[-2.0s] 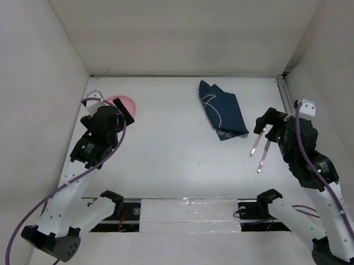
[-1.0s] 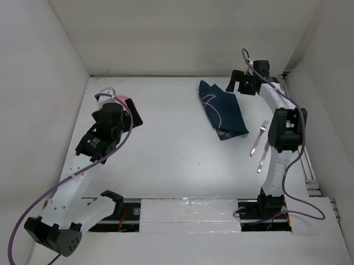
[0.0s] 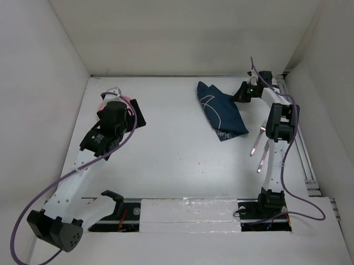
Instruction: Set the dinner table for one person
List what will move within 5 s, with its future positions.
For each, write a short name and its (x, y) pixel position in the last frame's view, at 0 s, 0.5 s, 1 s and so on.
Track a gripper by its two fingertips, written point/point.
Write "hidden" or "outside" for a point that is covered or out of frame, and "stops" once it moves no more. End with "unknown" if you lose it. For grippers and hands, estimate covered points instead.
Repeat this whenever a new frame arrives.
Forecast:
dark blue placemat: (222, 112) (221, 99) (196, 107) (197, 116) (197, 116) (197, 116) (198, 115) (197, 108) (201, 119) stops
robot's left gripper: (120, 122)/(141, 116) (120, 122)/(141, 116) (120, 122)/(141, 116) (142, 128)/(160, 120) (172, 144)/(189, 137) (177, 137)/(187, 133) (181, 135)/(181, 135) (164, 131)/(165, 131) (156, 127)/(156, 126) (147, 132)/(163, 123) (165, 120)/(182, 114)
robot's right gripper: (231, 100)/(231, 100) (211, 80)/(211, 80) (172, 148)/(180, 137) (202, 112)/(218, 110) (203, 90)/(220, 85) (196, 105)/(208, 97) (197, 102)/(197, 102) (223, 96)/(223, 96) (220, 107)/(237, 108) (221, 124)/(239, 126) (218, 129)/(234, 131)

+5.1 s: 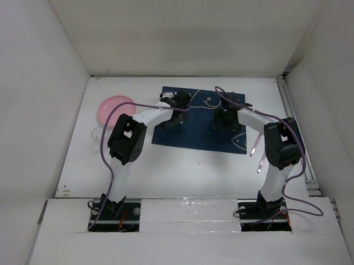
dark blue placemat: (201, 119) (199, 115) (196, 109) stops
robot's left gripper: (165, 128)/(181, 122) (162, 127)/(178, 120) (160, 123)/(176, 115) (161, 122)/(176, 114) (161, 122)/(176, 114) (161, 119)/(177, 111) (153, 103)/(170, 94) (83, 82)/(97, 65) (87, 114)/(101, 101) (96, 126)/(107, 117) (103, 118)/(104, 117)
robot's right gripper: (217, 130)/(233, 132) (213, 122)/(228, 123) (211, 118)/(227, 118) (209, 115)/(225, 115) (209, 114)/(225, 114) (210, 111)/(226, 111) (218, 83)/(238, 82) (216, 95)/(234, 93) (208, 101)/(224, 96) stops

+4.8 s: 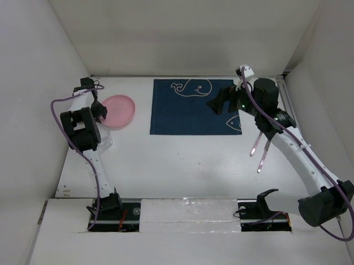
pink plate: (117, 110) (119, 102) (116, 66) (163, 63) (195, 99) (195, 98) (195, 100) stops
robot's left gripper: (101, 122)/(104, 119) (105, 112)/(106, 112) (100, 80)/(100, 79) (140, 72)/(141, 71) (178, 101)/(179, 101) (178, 102)/(178, 101) (178, 106)/(181, 104) (166, 104)/(181, 94) (119, 109)/(133, 93) (91, 144)/(99, 127) (100, 148)/(103, 143)
robot's right gripper: (207, 102)/(222, 96) (207, 103)/(222, 97) (215, 98)/(232, 92) (227, 94)/(246, 91) (230, 96)/(249, 94) (229, 99)/(248, 97) (229, 99)/(247, 97) (228, 100)/(247, 97) (222, 101)/(240, 97) (210, 107)/(226, 102) (208, 107)/(224, 101)

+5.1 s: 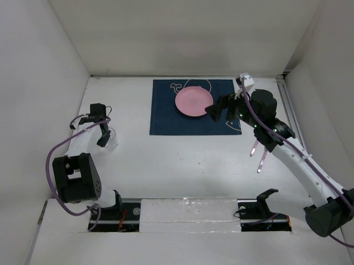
clear glass: (108, 139) (138, 121) (146, 118) (145, 120) (144, 123) (153, 116) (211, 80) (223, 83) stops
robot's left gripper: (103, 144)/(103, 143) (132, 122)/(133, 121) (137, 120)/(138, 120) (138, 121)/(139, 120) (136, 120)/(141, 117) (115, 121)/(131, 106) (108, 127)/(124, 113) (111, 128)/(128, 115) (112, 128)/(129, 116) (113, 129)/(130, 117) (110, 131)/(128, 120)
robot's right gripper: (205, 108)/(221, 102) (171, 112)/(186, 105) (149, 112)/(163, 104) (149, 111)/(151, 110) (151, 113)/(151, 113) (160, 106)/(160, 106) (219, 72)/(219, 72) (232, 78)/(232, 78) (231, 78)/(231, 78) (231, 70)/(248, 72) (254, 90)/(274, 96)

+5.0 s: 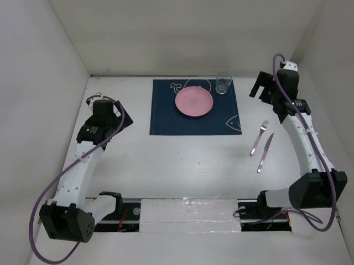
pink-handled knife: (265, 152) (265, 152) (265, 152) (267, 153) (271, 152) (272, 130) (236, 106) (228, 109) (227, 111) stops
robot's left gripper: (110, 131)/(128, 120) (113, 133)/(131, 122) (114, 133)/(132, 122) (115, 133)/(133, 122) (115, 133)/(133, 123) (115, 133)/(133, 123) (117, 132)/(135, 122) (114, 130)/(132, 119) stops
robot's right gripper: (254, 90)/(273, 96) (260, 136)/(276, 147) (257, 149)/(272, 160) (260, 159)/(269, 165) (265, 163)/(266, 163) (270, 134)/(271, 134) (235, 113)/(236, 113) (228, 118)/(229, 118) (227, 120)/(228, 120) stops

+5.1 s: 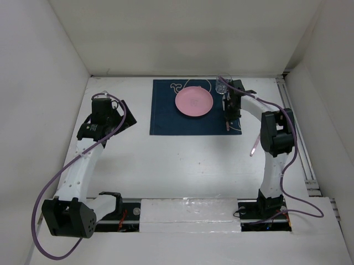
pink-handled fork: (259, 138) (259, 138) (259, 138) (259, 138) (243, 126) (198, 116) (162, 116) (164, 111) stops
robot's right gripper: (226, 121)/(229, 121) (223, 117)/(238, 119) (256, 130)/(272, 139) (256, 138)/(266, 143) (253, 132)/(254, 132) (168, 105)/(169, 105) (163, 116)/(164, 116) (164, 108)/(165, 108) (164, 111)/(165, 111) (164, 112)/(164, 112) (159, 108)/(170, 110)

